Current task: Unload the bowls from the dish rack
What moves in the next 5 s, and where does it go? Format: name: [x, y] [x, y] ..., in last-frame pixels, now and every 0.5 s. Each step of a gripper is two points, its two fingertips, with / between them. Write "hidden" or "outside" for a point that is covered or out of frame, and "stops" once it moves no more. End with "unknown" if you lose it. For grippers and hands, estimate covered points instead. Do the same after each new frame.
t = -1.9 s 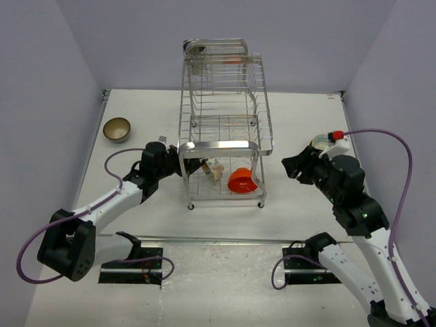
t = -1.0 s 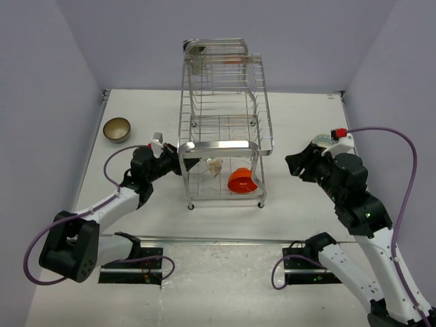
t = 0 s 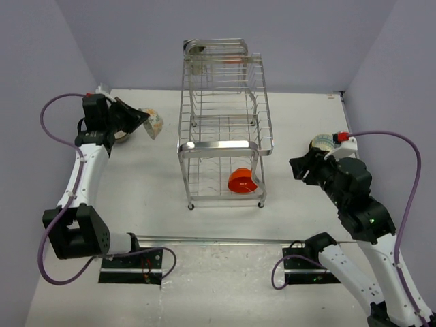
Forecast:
floral patterned bowl: [152, 123] [136, 128] [132, 144] [136, 158] [151, 152] [151, 153] [150, 153] [142, 157] [126, 162] [120, 163] [118, 163]
robot's left gripper: [148, 115]/[148, 115] [132, 114]/[132, 114] [132, 130]/[132, 130] [131, 144]/[131, 144] [130, 145]/[130, 145] [154, 151]/[154, 151] [150, 159]/[150, 159] [139, 161]/[139, 161] [118, 167]/[118, 167] [110, 165]/[110, 165] [106, 138]/[107, 137]

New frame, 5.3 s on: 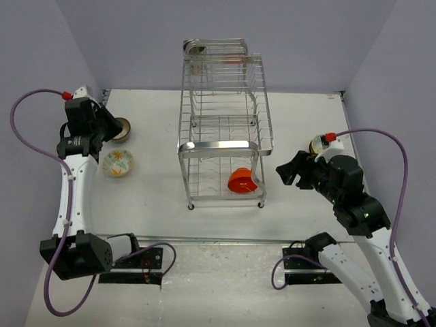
robot's left gripper: [119, 126]/[122, 124] [143, 149]/[146, 147] [147, 149]/[150, 147] [149, 152]/[152, 150] [150, 156]/[154, 154] [156, 158]/[160, 156] [169, 162]/[172, 161] [170, 161]/[173, 159] stops
robot's right gripper: [278, 167]/[295, 169] [260, 172]/[269, 176] [254, 167]/[259, 175] [278, 167]/[284, 172] [284, 180]/[294, 181] [274, 180]/[286, 182] [257, 167]/[267, 171] [245, 161]/[249, 172] [250, 168]/[255, 179] [244, 171]/[249, 181] [244, 170]/[248, 179]

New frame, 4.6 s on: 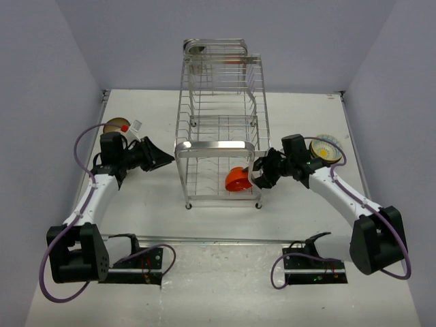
robot's right gripper: [243, 171]/[249, 181] [244, 169]/[249, 178] [248, 164]/[253, 177] [268, 161]/[276, 171] [286, 170]/[297, 171] [267, 190]/[278, 185] [248, 220]/[256, 210] [242, 225]/[253, 214] [228, 227]/[240, 216] [224, 231]/[231, 219] [229, 215]/[234, 204]

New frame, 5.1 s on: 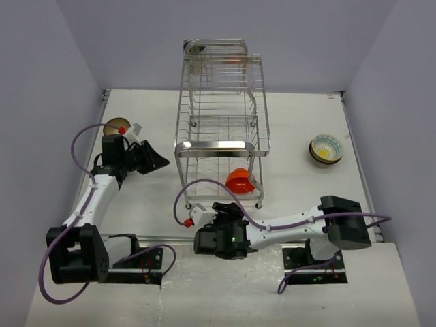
robot's right gripper: [227, 214]/[233, 203] [228, 203]/[233, 191] [238, 200]/[242, 188] [235, 190]/[239, 179] [235, 179]/[239, 170] [237, 176]/[239, 167] [239, 174]/[240, 170] [244, 171]/[244, 171] [245, 172]/[245, 172] [246, 176]/[246, 176] [246, 176]/[246, 176]

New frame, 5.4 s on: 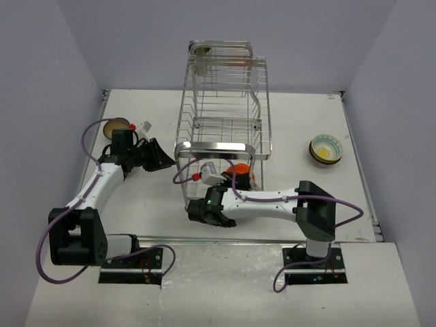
orange bowl: [240, 176] [230, 177] [215, 190] [201, 208] [224, 210] [241, 210] [263, 195] [285, 178] [303, 164] [313, 156] [323, 147]
robot's right gripper: [249, 172]/[249, 172] [241, 174]/[241, 174] [231, 185]/[231, 185] [220, 200]/[220, 199] [244, 204]/[244, 204] [257, 206]/[257, 206] [288, 188]/[288, 188] [313, 175]/[313, 175] [317, 164]/[317, 164] [328, 149]/[328, 150] [335, 155]/[335, 155]

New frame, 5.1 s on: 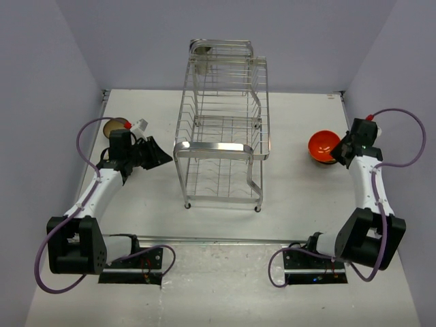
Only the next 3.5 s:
robot's right gripper: [335, 156]/[336, 156] [335, 154]/[335, 154] [338, 155]/[338, 155] [338, 154]/[338, 154] [335, 155]/[335, 156] [333, 151]/[337, 157] [335, 135]/[344, 147] [312, 127]/[332, 140]

